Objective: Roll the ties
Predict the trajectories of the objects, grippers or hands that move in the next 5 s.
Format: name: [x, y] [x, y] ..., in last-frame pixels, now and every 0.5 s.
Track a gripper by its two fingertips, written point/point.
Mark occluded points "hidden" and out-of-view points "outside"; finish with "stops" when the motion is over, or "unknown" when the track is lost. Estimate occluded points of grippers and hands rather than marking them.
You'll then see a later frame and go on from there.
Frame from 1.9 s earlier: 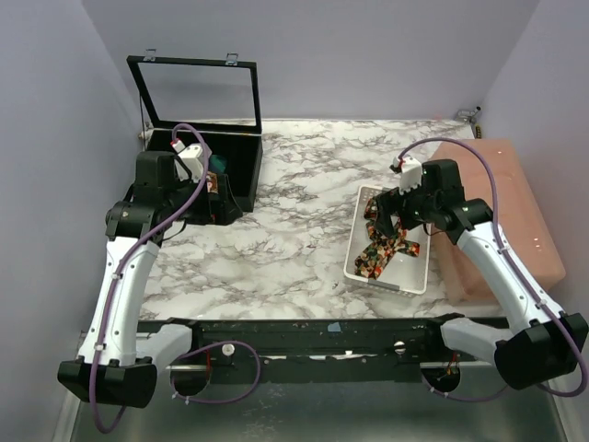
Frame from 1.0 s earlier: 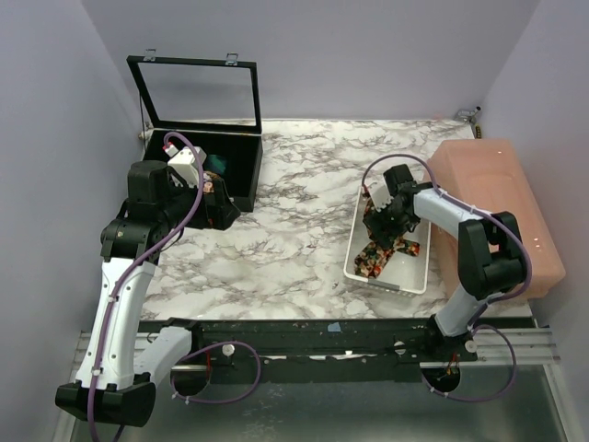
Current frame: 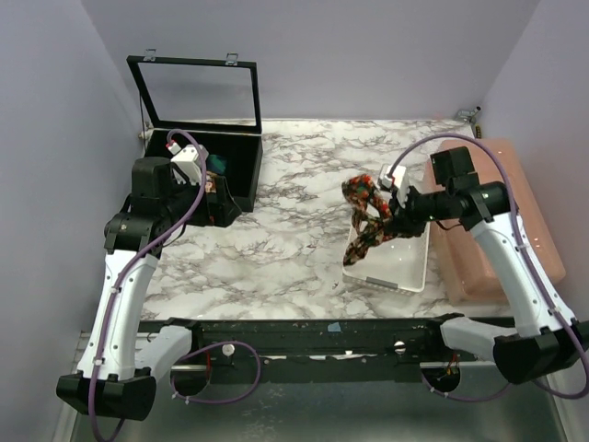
floral patterned tie: [368, 217] [372, 277] [378, 289] [366, 210] [388, 182] [369, 216] [362, 227] [353, 225] [346, 220] [345, 211] [344, 202]
white plastic basket: [388, 239] [387, 237] [387, 221] [381, 158] [380, 144] stops
robot's left gripper: [210, 206]/[241, 210] [213, 207]/[243, 210] [213, 207]/[243, 210] [214, 200]/[244, 204] [224, 189]/[251, 196] [320, 187]/[329, 223] [367, 203]/[372, 231] [367, 229]/[367, 229] [357, 215]/[357, 215] [358, 204]/[358, 204] [359, 195]/[359, 195]
robot's right gripper: [386, 228]/[386, 227] [392, 297]/[392, 296] [399, 279]/[399, 279] [393, 200]/[393, 199] [418, 182]/[419, 181] [383, 221]/[383, 220] [380, 226]/[381, 226] [385, 224]/[400, 206] [458, 200]/[495, 193] [523, 247]/[548, 245] [531, 306]/[539, 305]

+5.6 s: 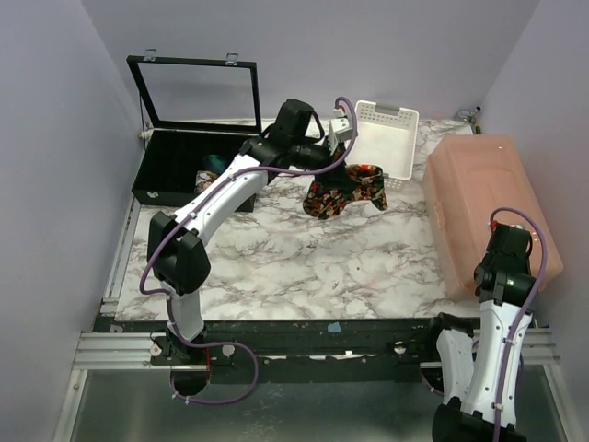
floral patterned tie: [343, 191] [327, 194] [312, 201] [324, 231] [333, 248] [334, 248] [337, 248] [336, 248] [321, 233] [306, 196] [307, 186]
pink plastic storage box: [491, 215] [484, 181] [479, 149] stops
robot's left gripper: [355, 185]/[355, 185] [340, 181]/[340, 181] [324, 197]/[325, 197] [322, 197]/[332, 215] [297, 219]/[300, 249] [292, 211]/[302, 233] [320, 242]/[330, 262] [336, 266]/[343, 277] [332, 204]/[332, 204] [300, 142]/[300, 142] [251, 108]/[251, 108]
robot's right gripper: [522, 297]/[532, 297] [520, 241]/[531, 240] [507, 192]/[523, 188] [448, 209]/[478, 194] [417, 244]/[433, 236] [365, 254]/[373, 229] [379, 245]/[391, 226] [394, 240]/[407, 223] [380, 203]/[394, 188] [375, 175]/[391, 162] [371, 156]/[388, 146]

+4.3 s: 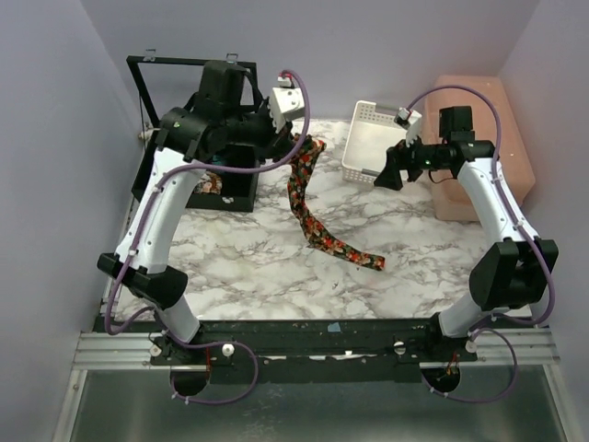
floral patterned tie: [315, 212] [294, 173] [327, 205] [343, 226] [348, 232] [347, 236] [348, 244] [354, 251] [355, 250] [359, 245] [363, 256]
robot's left gripper: [299, 150]/[299, 150] [264, 108]/[264, 108] [336, 126]/[343, 134] [295, 151]/[311, 185] [280, 177]/[287, 201] [271, 169]/[278, 194] [266, 168]/[272, 189] [290, 171]/[288, 194] [280, 191]/[280, 193] [263, 186]/[263, 186] [247, 234]/[247, 246]
robot's right gripper: [375, 182]/[391, 168] [373, 163]/[389, 151] [405, 144]/[423, 139] [408, 207]/[423, 196] [397, 216]/[405, 193] [390, 221]/[389, 198] [405, 242]/[405, 242] [424, 253]/[424, 253] [430, 254]/[430, 254] [440, 230]/[441, 229] [439, 268]/[442, 241]

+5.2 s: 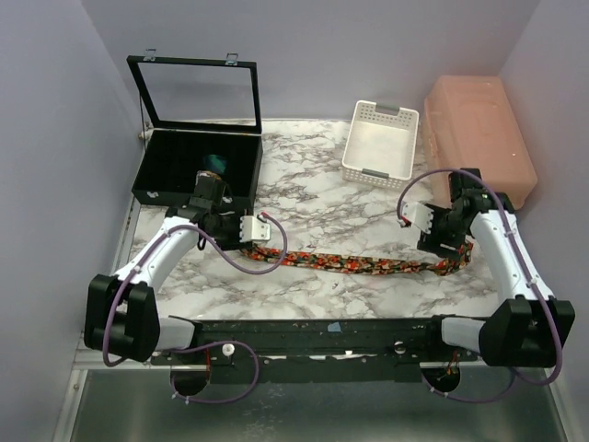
floral patterned tie: [364, 264] [368, 267] [375, 273] [385, 263] [398, 253] [400, 253] [405, 253] [405, 251] [406, 250] [410, 251] [421, 253]
robot's left gripper: [244, 230]/[244, 244] [249, 222]/[250, 236] [249, 227]/[251, 241] [255, 223]/[256, 238] [254, 193]/[266, 221] [261, 195]/[279, 217] [255, 199]/[275, 216] [253, 211]/[269, 220] [276, 224]/[287, 234] [293, 221]/[303, 231] [293, 222]/[302, 233]
robot's right gripper: [440, 256]/[444, 232] [445, 268]/[446, 254] [450, 306]/[452, 284] [461, 277]/[462, 263] [473, 253]/[479, 223] [372, 246]/[372, 217] [337, 256]/[336, 232] [336, 249]/[335, 241] [378, 243]/[383, 221] [445, 254]/[451, 248] [464, 253]/[470, 248]

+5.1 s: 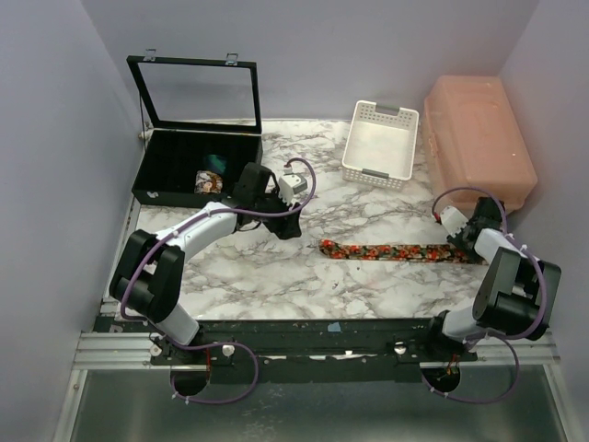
robot's left gripper: [292, 223]/[302, 234] [293, 227]/[303, 235] [273, 213]/[285, 219] [266, 223]/[278, 228] [265, 225]/[277, 228] [279, 230]/[292, 234] [298, 229]/[308, 236] [309, 235]/[316, 237] [317, 239]/[317, 239] [321, 238]/[322, 238] [332, 239]/[333, 239]
robot's right gripper: [474, 256]/[480, 250] [450, 236]/[462, 213] [353, 248]/[358, 223] [333, 265]/[335, 242] [323, 248]/[325, 238] [342, 236]/[351, 217] [359, 249]/[363, 245] [354, 251]/[357, 249] [348, 250]/[352, 248] [334, 240]/[343, 235] [336, 245]/[341, 243]

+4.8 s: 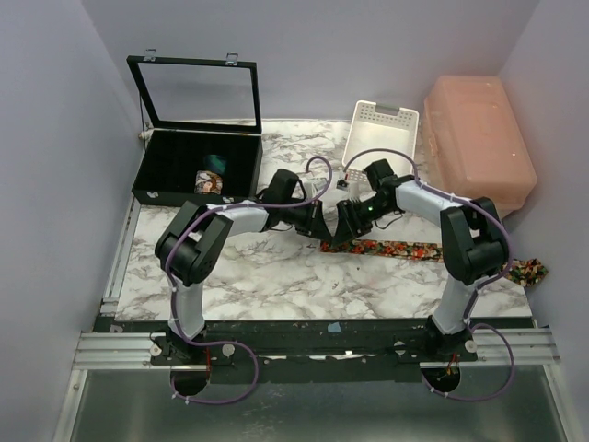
robot's left gripper: [332, 238]/[333, 239] [321, 236]/[329, 241] [314, 238]/[322, 260] [321, 245]/[325, 273] [332, 242]/[336, 267] [332, 253]/[333, 259] [323, 247]/[326, 268] [322, 252]/[324, 262] [341, 246]/[343, 255] [338, 251]/[339, 258] [338, 251]/[339, 258]
robot's right gripper: [334, 244]/[342, 242] [343, 245]/[344, 244] [345, 251]/[345, 250] [341, 259]/[341, 259] [340, 257]/[341, 257] [340, 254]/[341, 253] [342, 256]/[343, 256] [343, 259]/[344, 259] [342, 259]/[343, 259] [343, 255]/[347, 255] [343, 251]/[347, 252]

